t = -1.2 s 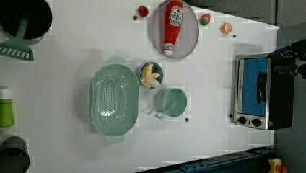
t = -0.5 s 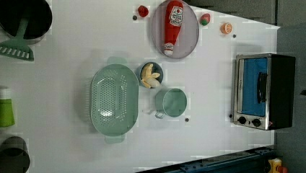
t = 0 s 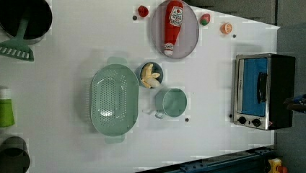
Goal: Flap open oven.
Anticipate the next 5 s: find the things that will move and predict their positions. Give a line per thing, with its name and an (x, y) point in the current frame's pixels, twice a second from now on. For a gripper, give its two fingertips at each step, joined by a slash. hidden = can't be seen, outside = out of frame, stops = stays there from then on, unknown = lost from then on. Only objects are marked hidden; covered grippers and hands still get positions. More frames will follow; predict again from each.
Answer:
blue oven door with black handle: (254, 87) (254, 87) (254, 87) (254, 87) (254, 87) (254, 87) (252, 87) (246, 87) (241, 87) (235, 86) (230, 86)
robot gripper: (287, 108)/(284, 102) (287, 100)/(286, 96) (292, 93)/(291, 91) (285, 92)/(284, 89) (271, 90)/(270, 88) (265, 91)/(264, 89) (258, 90)/(258, 88) (247, 89)/(247, 86) (237, 87)/(237, 85) (226, 88)/(226, 85) (216, 89)/(216, 87)

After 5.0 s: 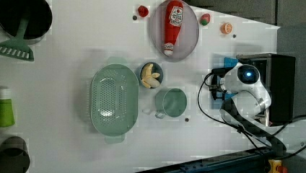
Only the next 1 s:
robot gripper: (217, 89)/(217, 87) (215, 85)/(215, 82) (214, 79)/(215, 71)

